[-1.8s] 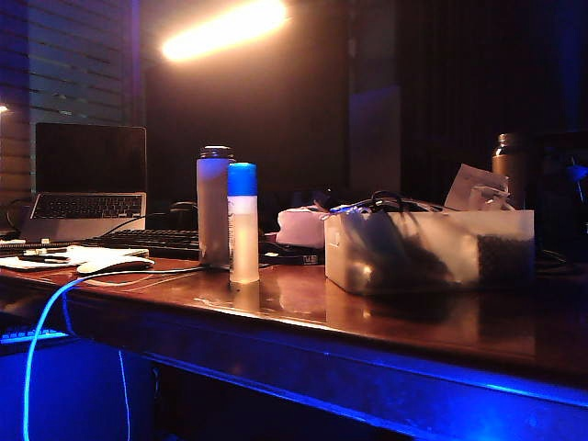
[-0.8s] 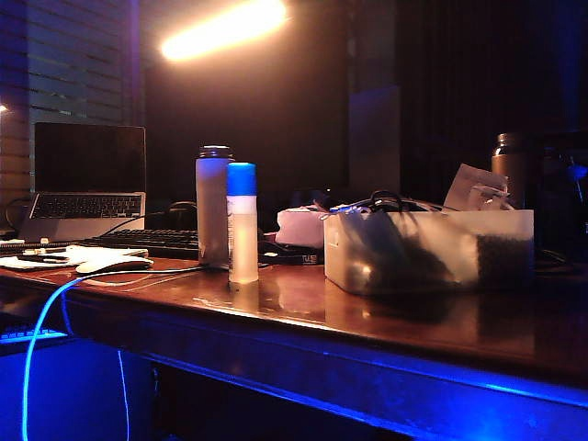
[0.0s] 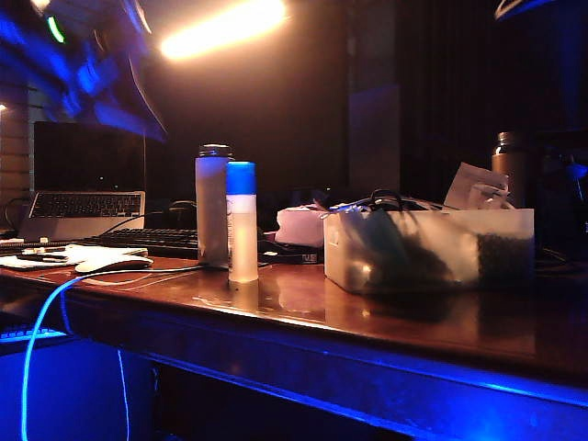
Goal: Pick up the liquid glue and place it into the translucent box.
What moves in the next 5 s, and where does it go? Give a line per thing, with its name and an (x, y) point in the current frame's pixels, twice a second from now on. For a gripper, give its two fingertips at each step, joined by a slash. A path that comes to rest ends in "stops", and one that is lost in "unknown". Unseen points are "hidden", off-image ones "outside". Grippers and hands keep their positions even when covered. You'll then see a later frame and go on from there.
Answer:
liquid glue bottle with blue cap: (243, 222) (243, 222) (243, 222) (243, 222) (243, 222) (244, 222) (254, 212) (313, 140) (373, 74) (391, 158) (402, 175)
robot's left gripper: (165, 139)/(166, 138) (205, 183)/(245, 176) (209, 225)/(252, 219) (224, 213)/(266, 203) (229, 216)/(271, 205) (236, 203)/(268, 193) (247, 199)/(263, 193) (292, 124)/(305, 112) (360, 50)/(375, 36) (386, 134)/(404, 123) (396, 157)/(418, 145)
robot's right gripper: (500, 8)/(500, 8) (479, 35)/(479, 35) (478, 34)/(478, 34) (476, 31)/(476, 31) (470, 27)/(470, 27) (470, 23)/(470, 23) (470, 23)/(470, 23) (468, 33)/(468, 33) (472, 37)/(472, 37) stops

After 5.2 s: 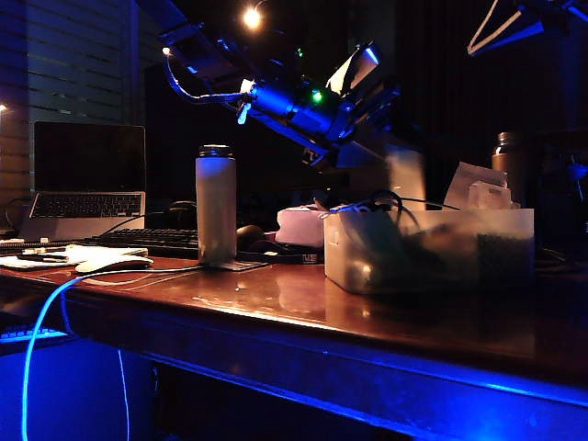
liquid glue bottle with blue cap: (407, 181) (428, 213) (439, 230) stops
flat pale sachet: (474, 196) (486, 210) (492, 218) stops
robot's left gripper: (390, 163)/(427, 143) (398, 143)/(441, 118) (374, 43)/(377, 41) outside outside outside outside outside outside outside outside
robot's right gripper: (475, 45)/(475, 45) (478, 49)/(478, 49) (481, 35)/(481, 35) (510, 4)/(510, 4) outside outside outside outside outside outside outside

